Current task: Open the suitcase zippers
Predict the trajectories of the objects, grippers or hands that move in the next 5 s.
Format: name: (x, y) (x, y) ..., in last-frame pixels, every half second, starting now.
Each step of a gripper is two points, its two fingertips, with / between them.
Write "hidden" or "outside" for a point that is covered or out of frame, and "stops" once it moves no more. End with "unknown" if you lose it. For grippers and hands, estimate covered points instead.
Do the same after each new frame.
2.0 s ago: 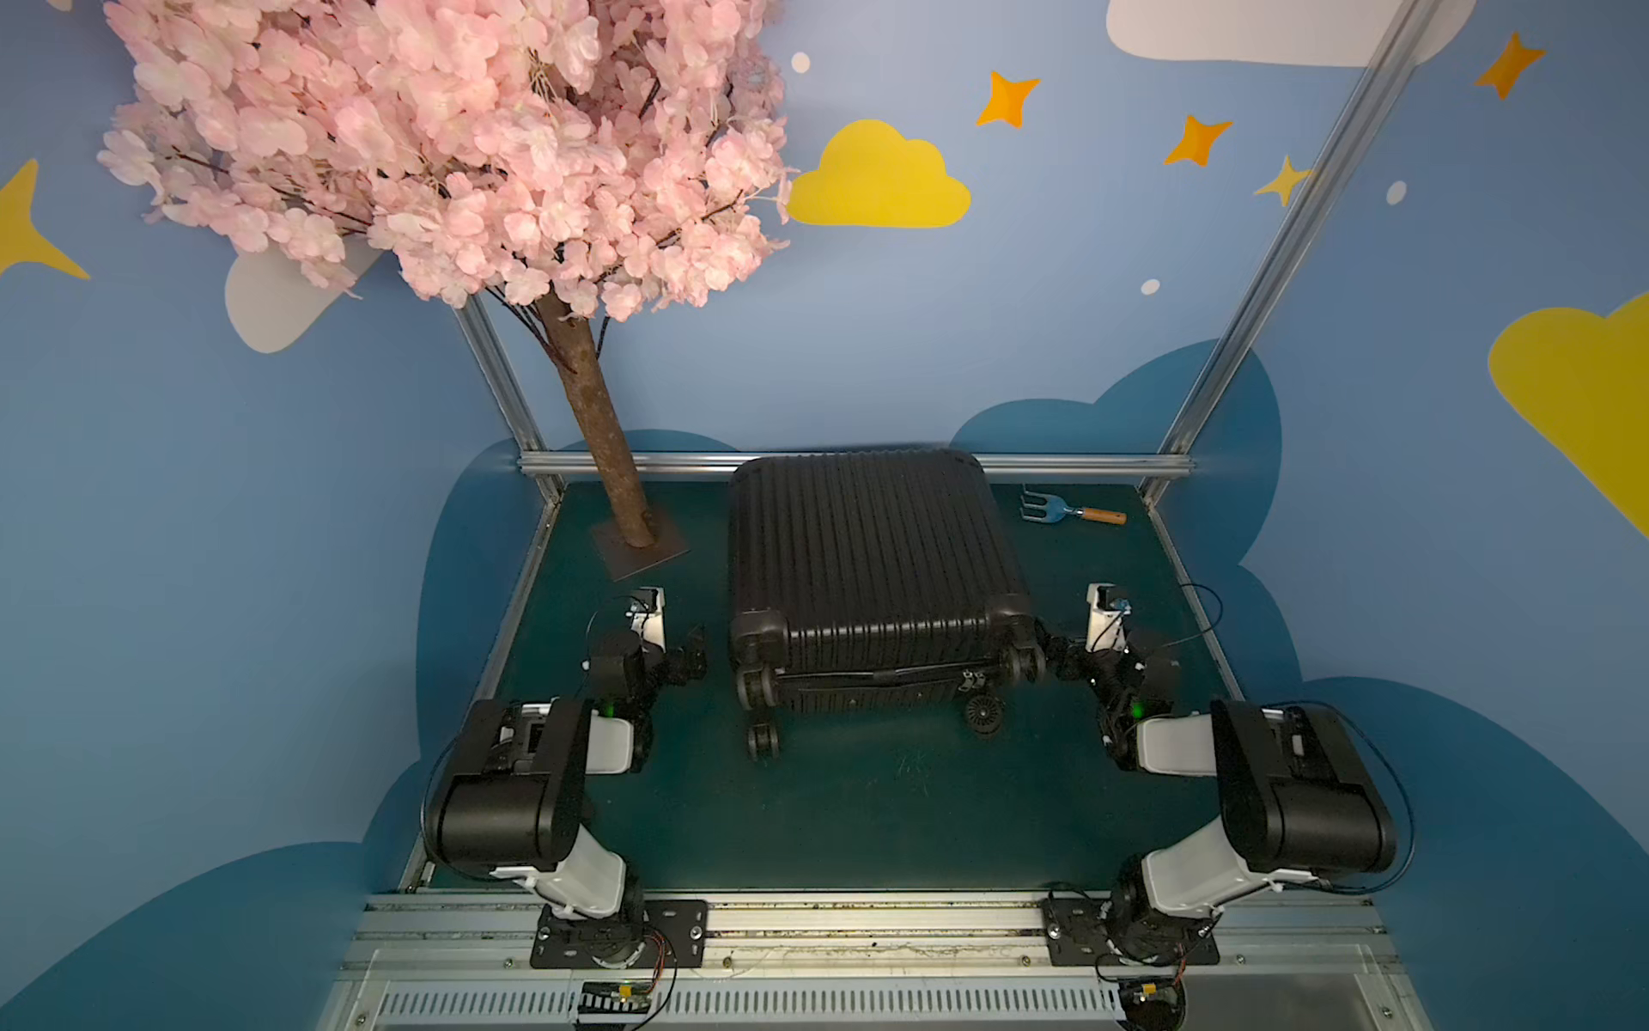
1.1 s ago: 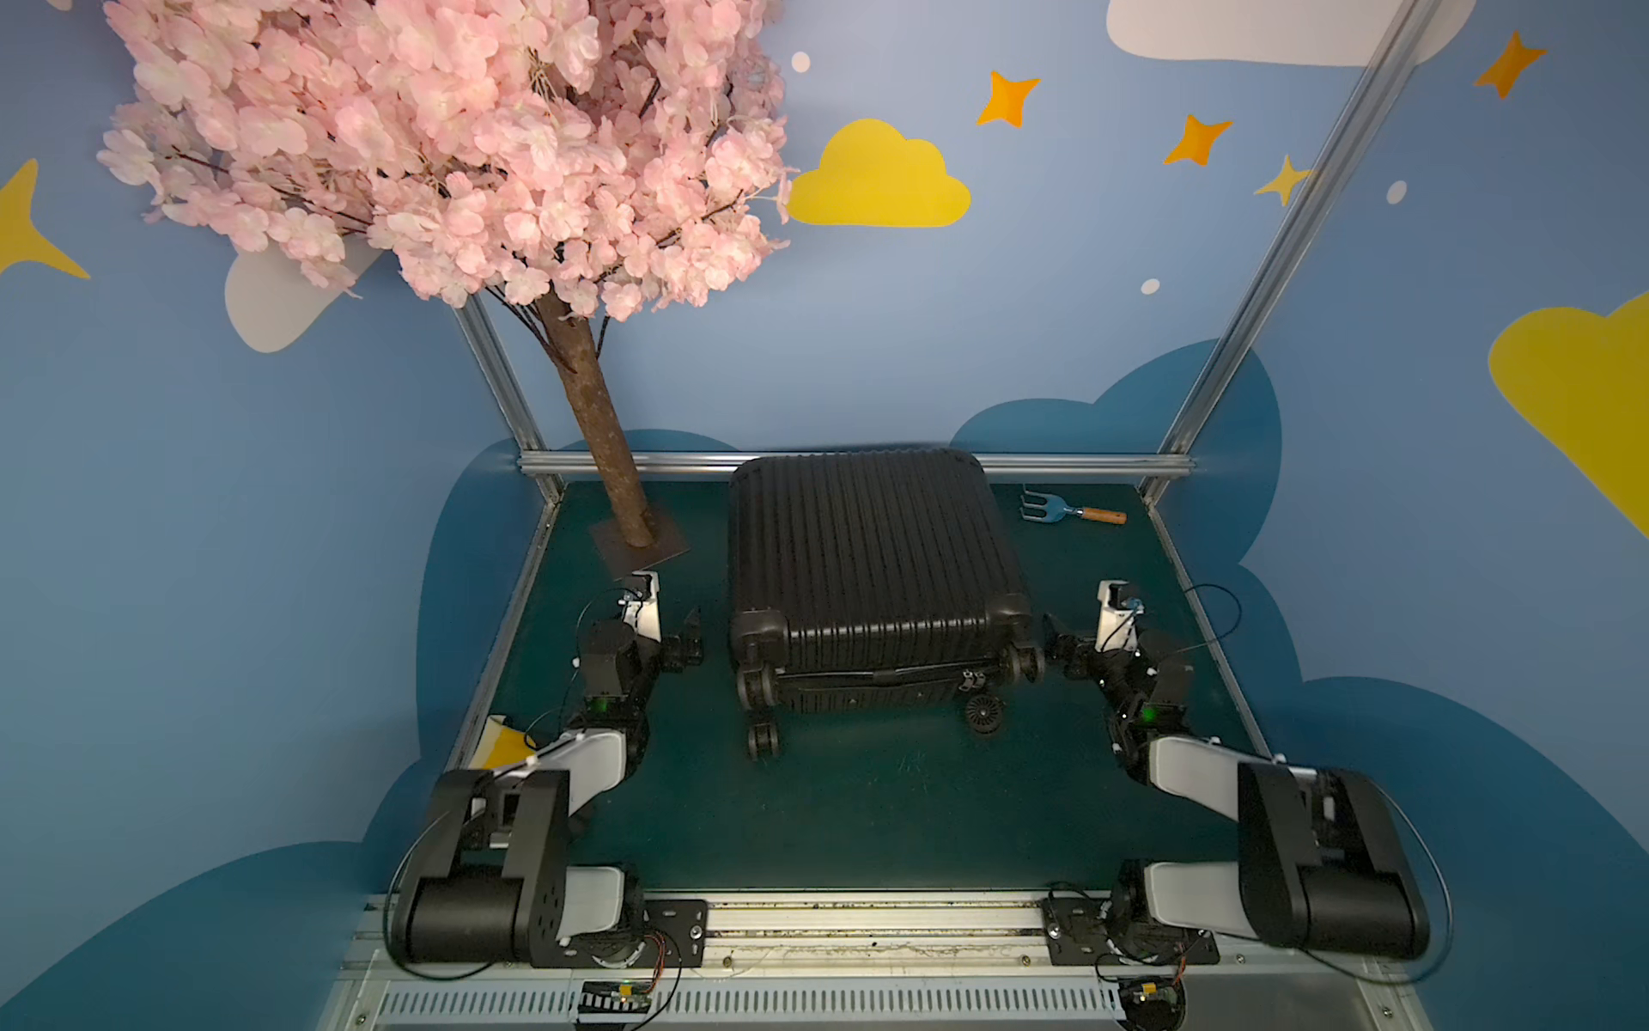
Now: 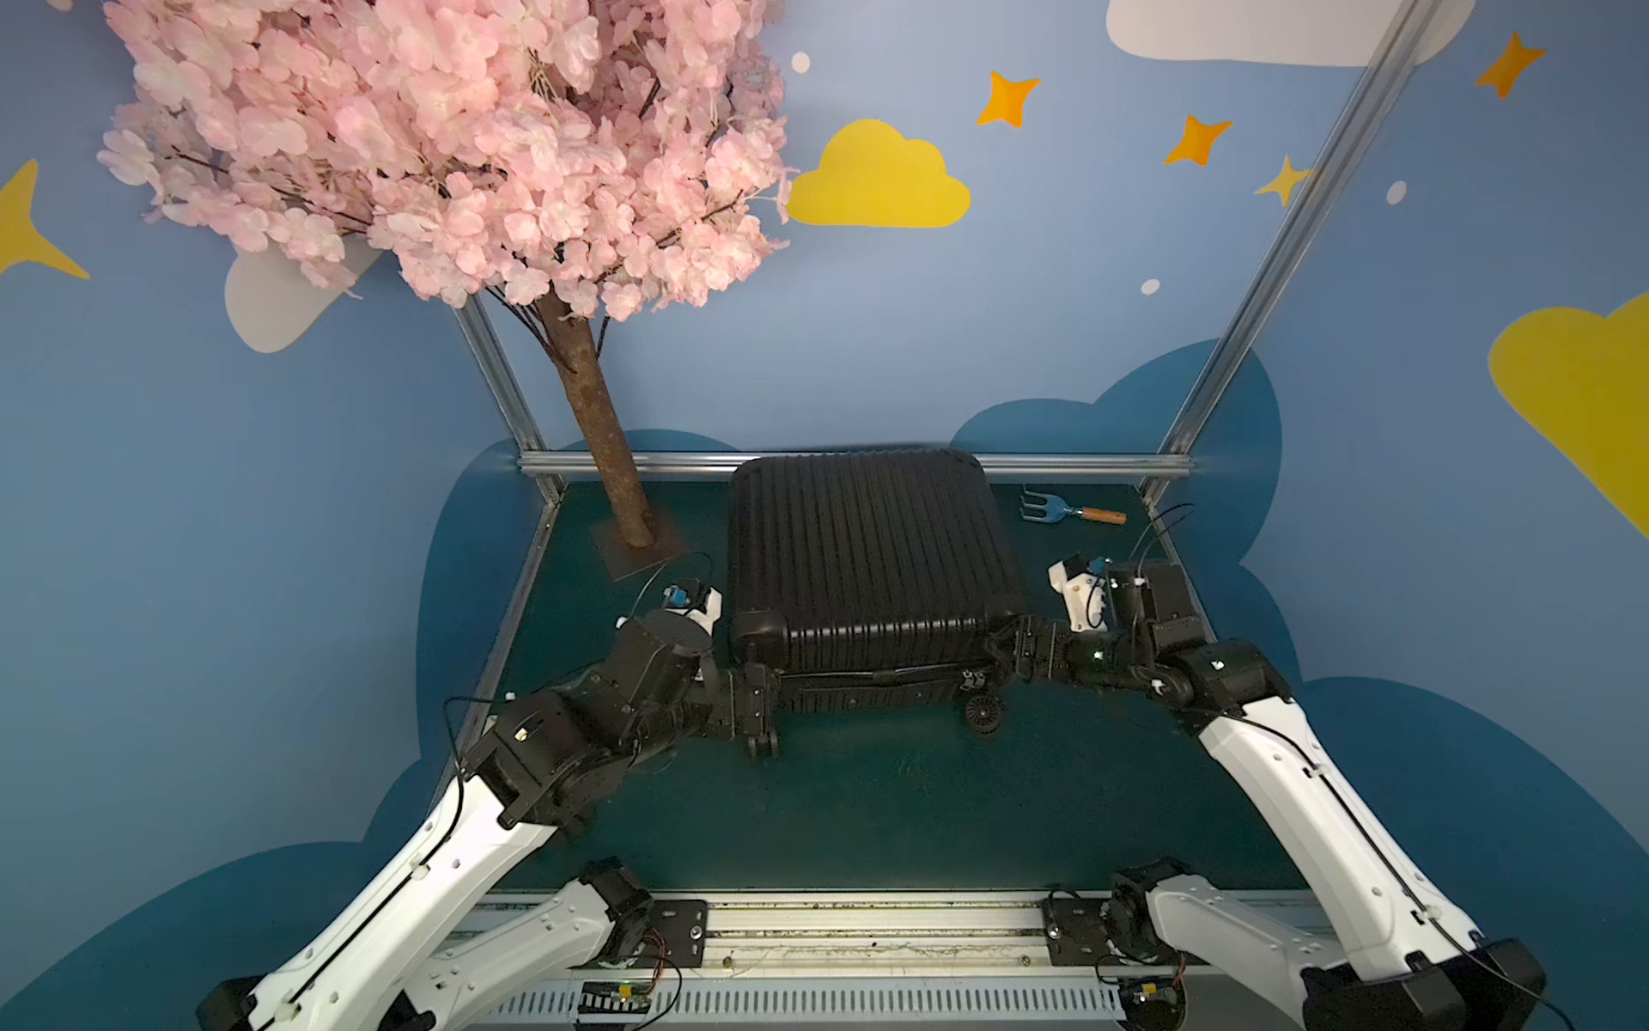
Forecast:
left gripper: (770, 729)/(770, 678) (778, 720)/(778, 673) (788, 704)/(788, 659) (795, 689)/(795, 646) (792, 686)/(792, 644) (793, 686)/(793, 642) (795, 687)/(795, 645) (784, 685)/(784, 641) (781, 680)/(781, 637) (763, 678)/(763, 637) (747, 668)/(747, 626)
right gripper: (1010, 673)/(1013, 626) (950, 719)/(957, 680) (951, 715)/(959, 686) (956, 705)/(964, 686) (954, 691)/(962, 679) (951, 680)/(959, 674) (949, 671)/(957, 668) (948, 668)/(956, 665) (951, 668)/(959, 665) (984, 678)/(992, 670) (1005, 688)/(1010, 680)

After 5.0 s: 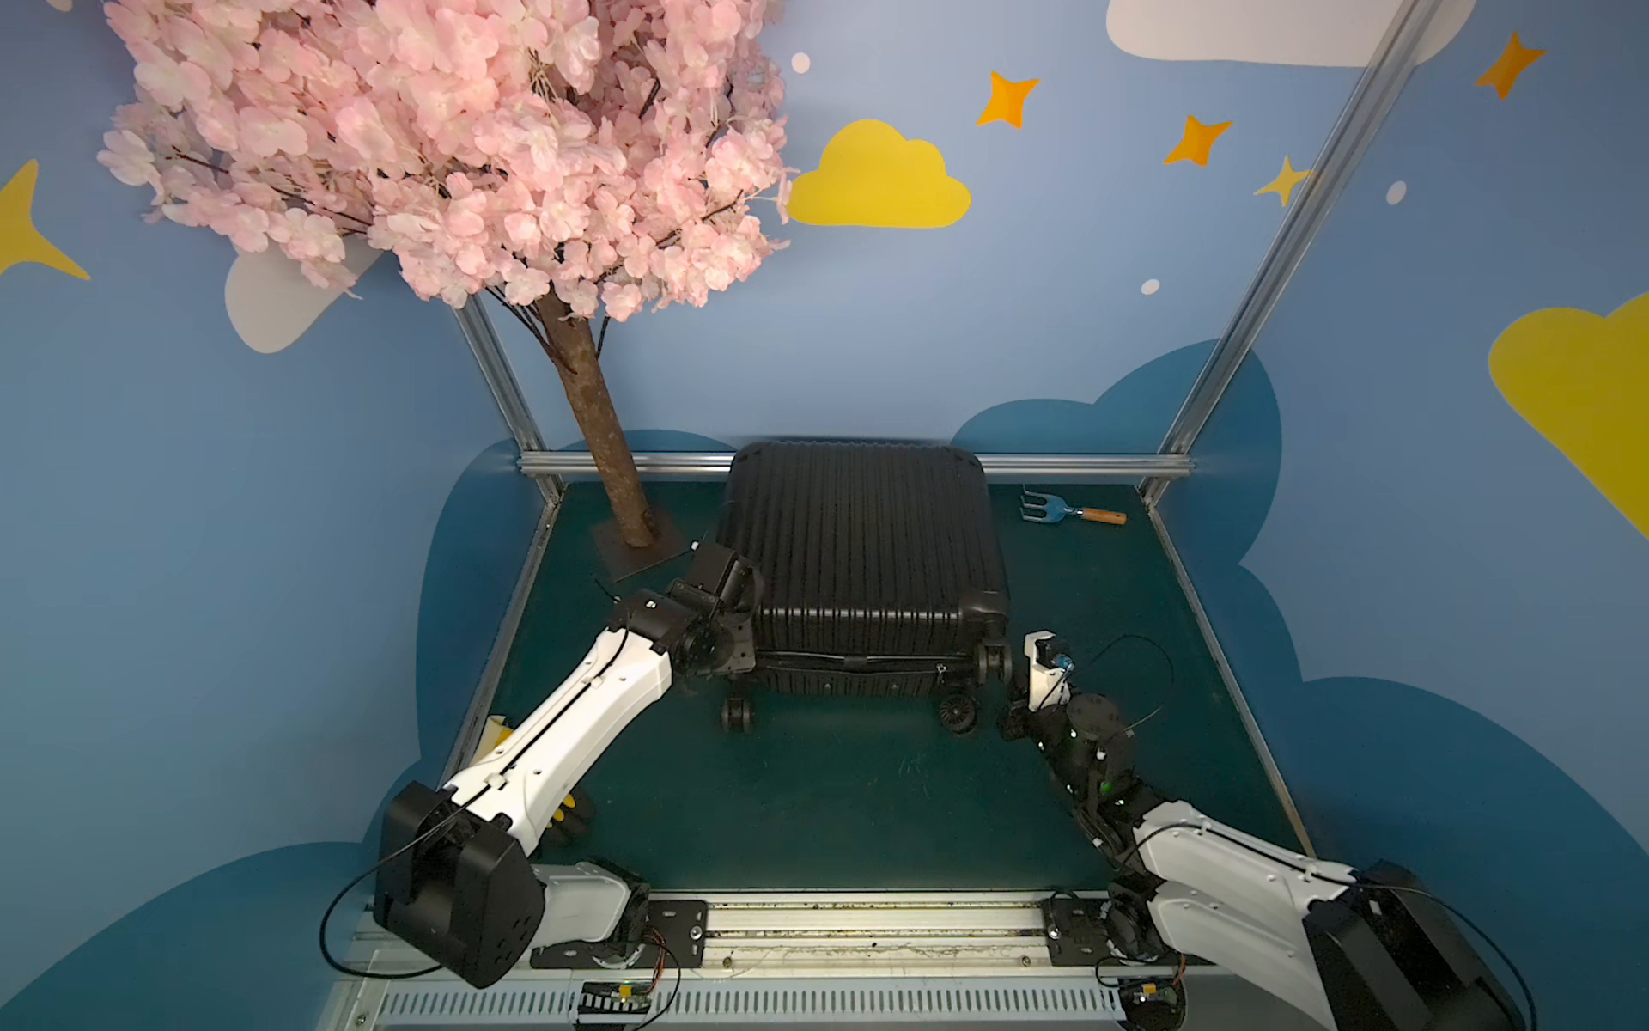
black ribbed suitcase: (861, 572) (858, 570) (858, 570) (861, 571) (863, 572) (852, 572) (835, 572) (820, 570) (805, 570) stops
left gripper: (747, 668)/(747, 626) (830, 644)/(835, 611) (984, 681)/(989, 650) (1022, 694)/(1027, 667) (1022, 696)/(1027, 670) (989, 715)/(998, 688) (933, 747)/(948, 717) (879, 757)/(897, 727) (828, 768)/(851, 727) (817, 763)/(843, 711) (822, 746)/(850, 687)
right gripper: (1005, 688)/(1010, 680) (1005, 686)/(1010, 678) (1005, 688)/(1010, 680) (1007, 692)/(1012, 684) (1011, 701)/(1016, 693) (998, 712)/(1003, 704) (974, 722)/(979, 714) (936, 709)/(941, 702) (904, 690)/(909, 685) (899, 670)/(904, 665) (899, 668)/(904, 663)

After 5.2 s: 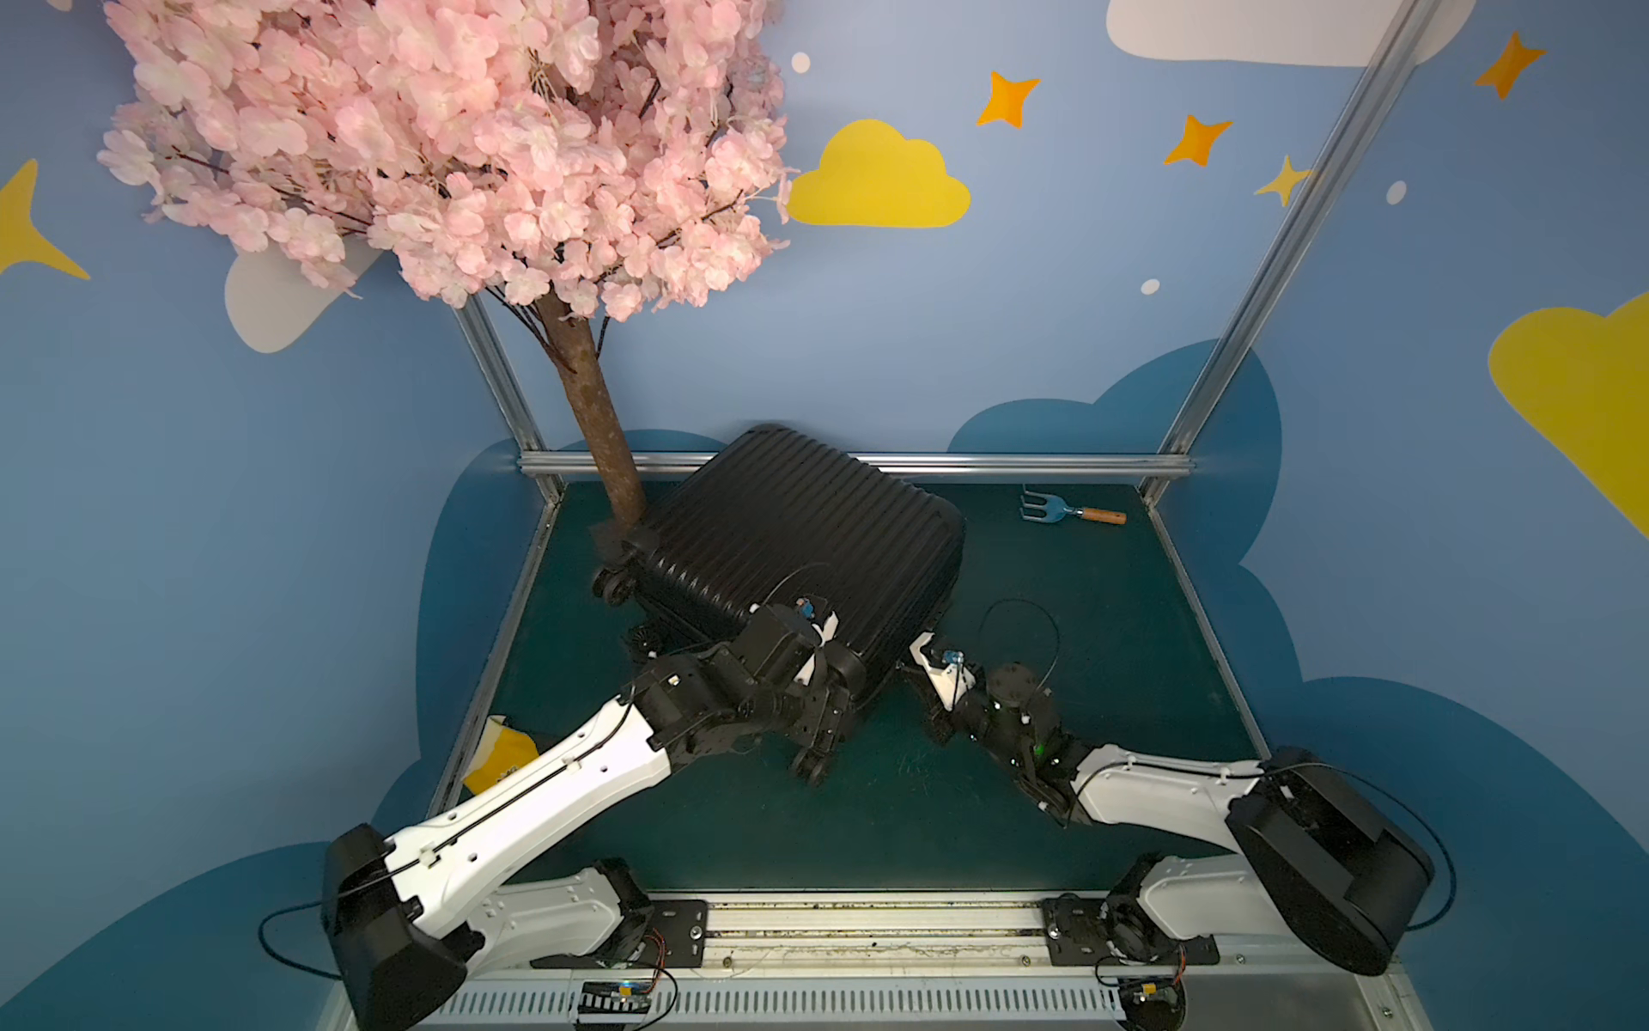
black ribbed suitcase: (796, 570) (796, 570) (765, 598) (744, 623) (777, 614) (834, 578) (877, 566) (899, 566) (899, 569) (889, 572) (883, 575)
left gripper: (824, 740)/(853, 678) (824, 729)/(850, 673) (792, 784)/(821, 719) (762, 827)/(791, 758) (745, 787)/(768, 732) (738, 708)/(748, 666) (751, 659)/(752, 621) (779, 636)/(776, 600) (821, 634)/(816, 598) (792, 645)/(787, 611) (745, 641)/(740, 601)
right gripper: (899, 668)/(904, 662) (899, 665)/(904, 660) (909, 638)/(915, 633) (920, 614)/(925, 609) (953, 627)/(958, 622) (965, 666)/(971, 661) (948, 698)/(953, 693) (928, 715)/(933, 710) (917, 718)/(922, 713) (888, 727)/(893, 722) (886, 732)/(891, 727)

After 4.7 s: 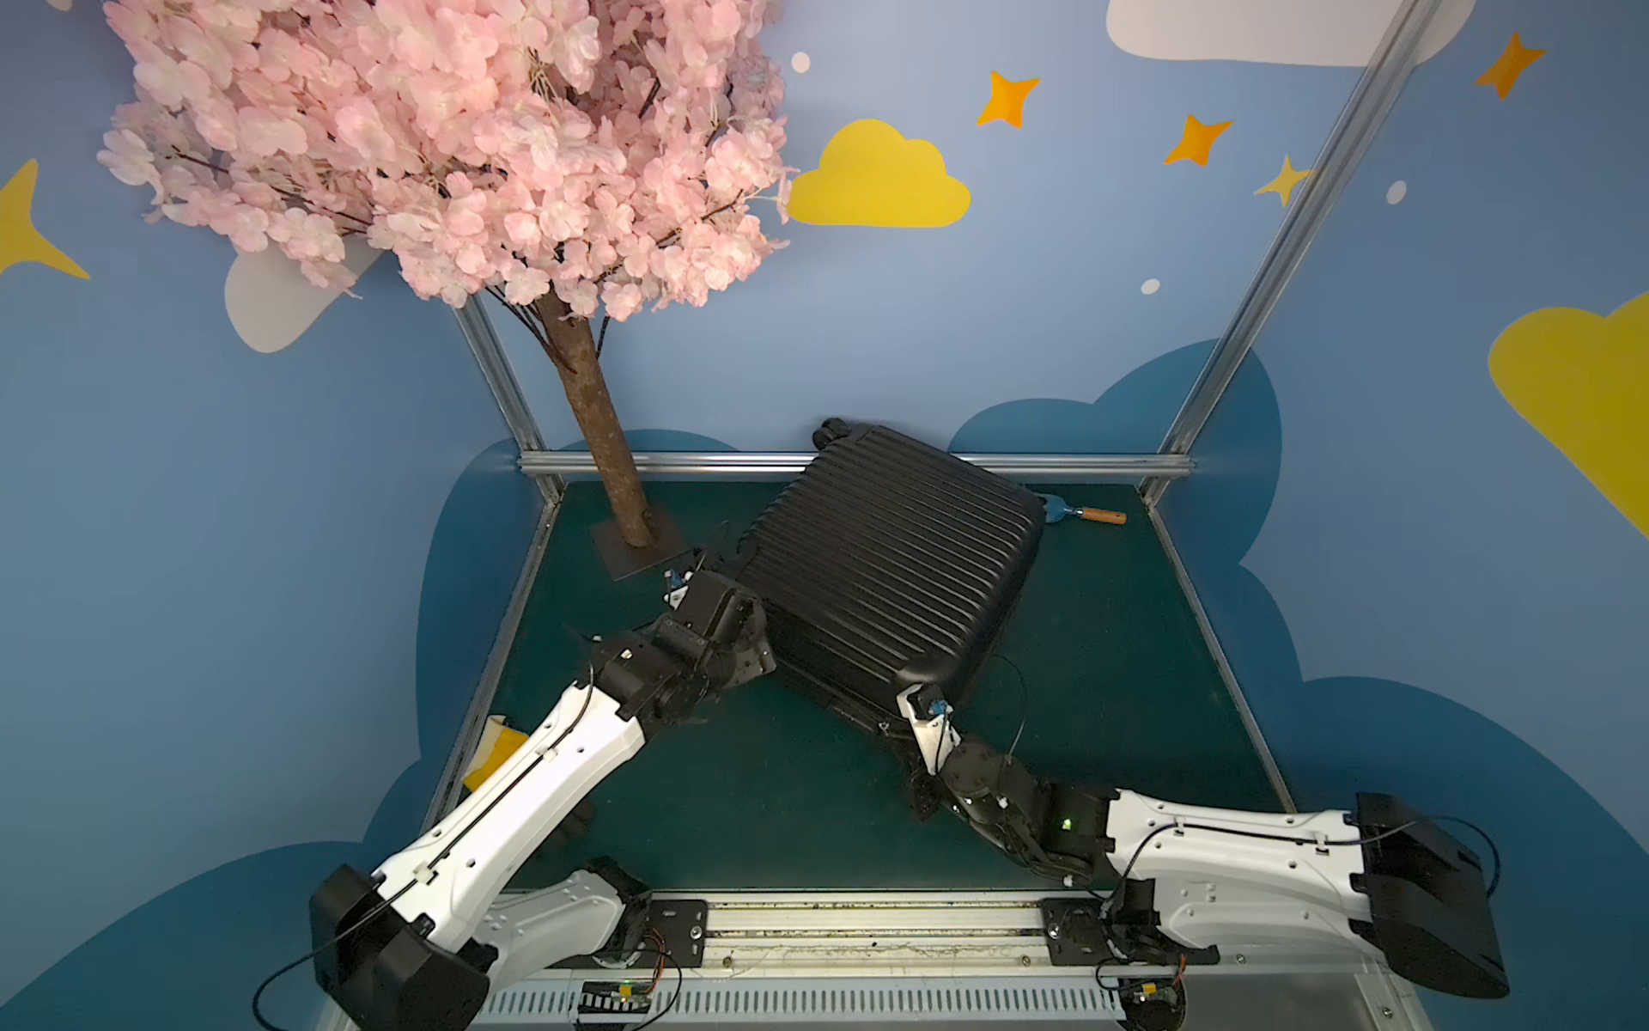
left gripper: (768, 670)/(763, 637) (725, 616)/(719, 571) (723, 587)/(720, 549) (722, 586)/(721, 548) (721, 581)/(721, 546) (723, 574)/(723, 542) (722, 569)/(722, 538) (723, 557)/(723, 528) (731, 525)/(729, 499) (737, 531)/(740, 503) (770, 643)/(769, 612)
right gripper: (879, 729)/(884, 724) (892, 734)/(897, 729) (894, 735)/(899, 729) (904, 736)/(910, 731) (926, 737)/(931, 732) (958, 706)/(963, 701) (984, 651)/(989, 644) (1010, 604)/(1015, 598) (1004, 626)/(1009, 621) (981, 672)/(986, 667) (979, 694)/(984, 689)

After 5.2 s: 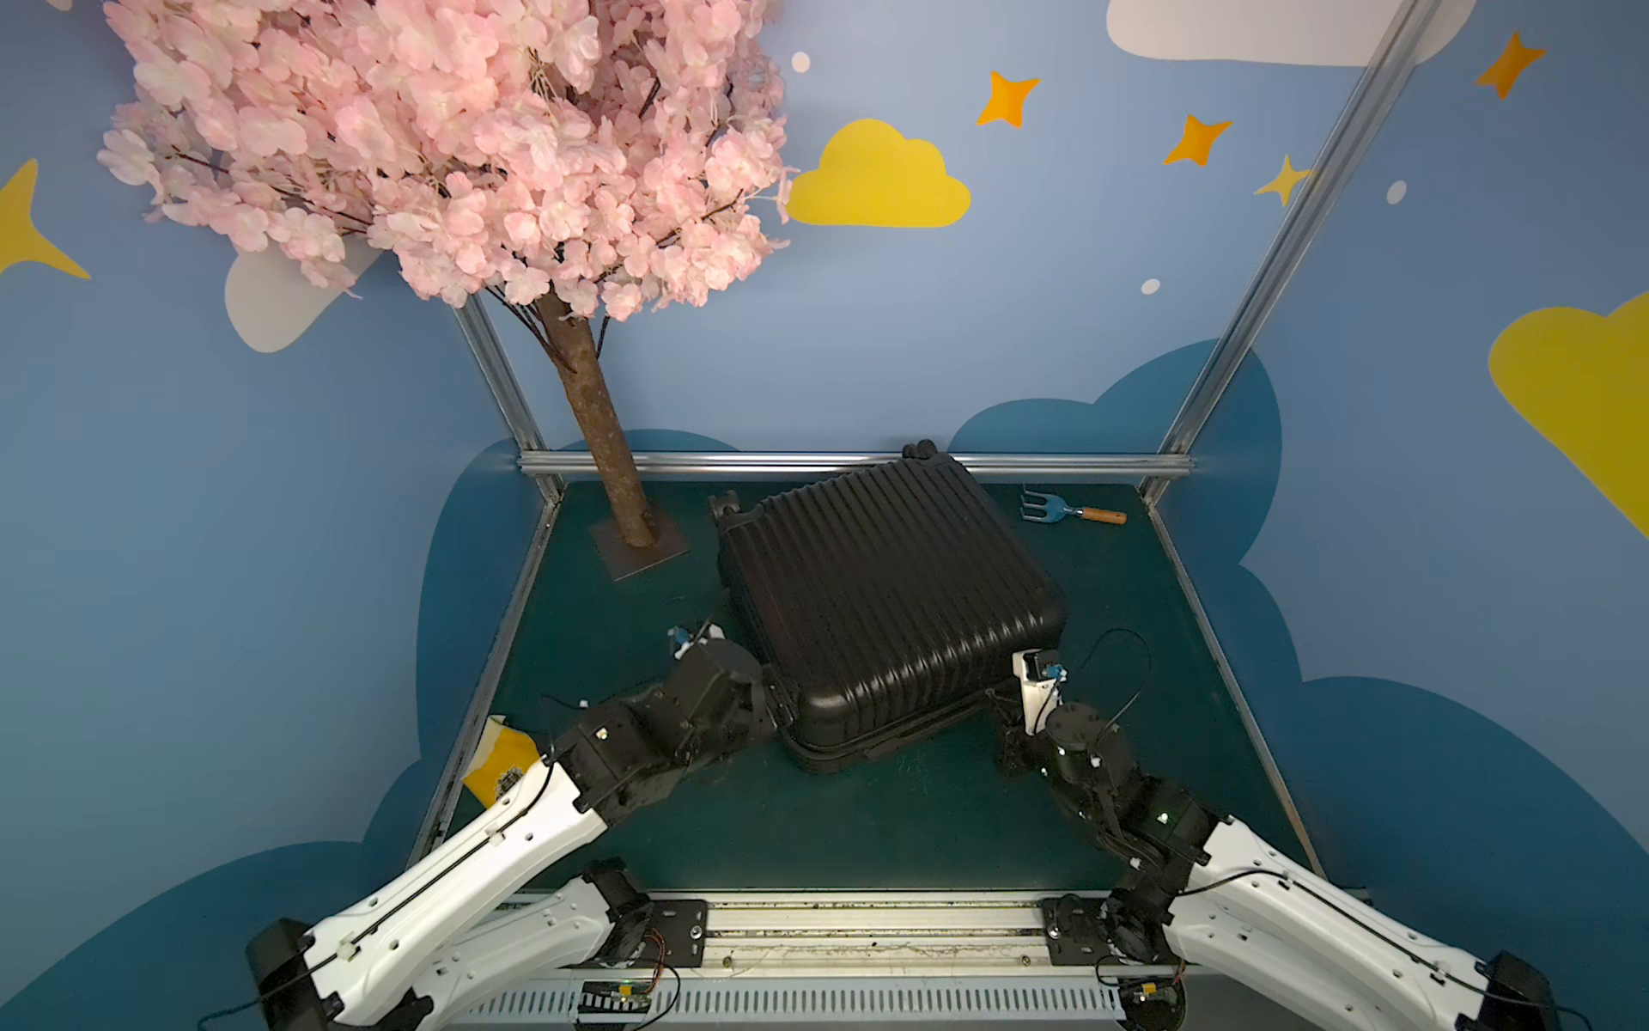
black ribbed suitcase: (884, 606) (881, 603) (840, 575) (839, 569) (836, 562) (832, 559) (827, 559) (807, 562) stops
left gripper: (791, 717)/(786, 683) (845, 747)/(840, 717) (773, 683)/(768, 660) (822, 703)/(819, 682) (856, 693)/(851, 675) (857, 691)/(852, 673) (842, 688)/(837, 670) (796, 686)/(791, 668) stops
right gripper: (984, 696)/(989, 691) (966, 696)/(971, 691) (891, 686)/(897, 680) (874, 680)/(879, 675) (869, 680)/(874, 675) (890, 679)/(895, 673) (925, 675)/(930, 670) (961, 683)/(966, 678) (886, 722)/(894, 709) (891, 692)/(899, 685) (891, 683)/(899, 678)

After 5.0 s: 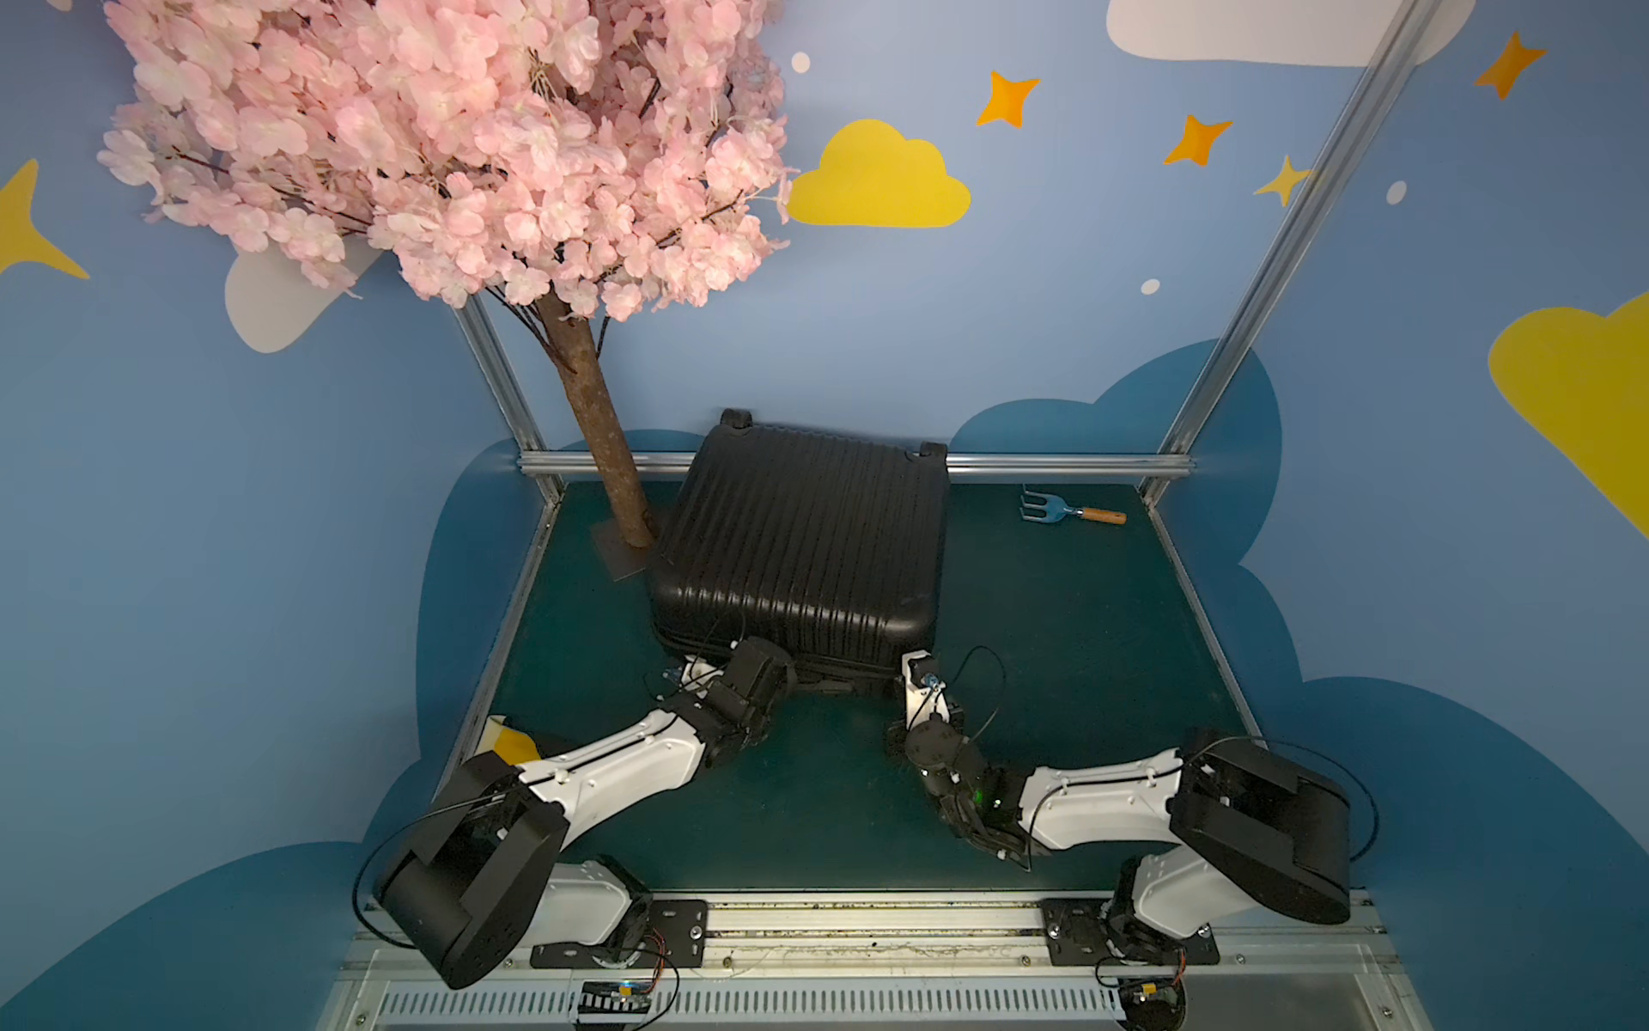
black ribbed suitcase: (801, 557) (800, 555) (790, 561) (777, 567) (791, 566) (840, 568) (850, 580) (850, 580) (850, 580) (850, 580) (864, 571)
left gripper: (794, 683)/(788, 665) (791, 683)/(786, 665) (779, 684)/(773, 665) (772, 685)/(767, 664) (772, 682)/(767, 659) (771, 682)/(766, 656) (756, 686)/(748, 661) (761, 679)/(753, 658) (766, 685)/(758, 665) (779, 695)/(771, 674) (792, 676)/(786, 655)
right gripper: (891, 683)/(899, 678) (905, 676)/(910, 671) (915, 665)/(920, 660) (915, 645)/(920, 640) (920, 642)/(926, 637) (936, 672)/(942, 667) (930, 700)/(935, 694) stops

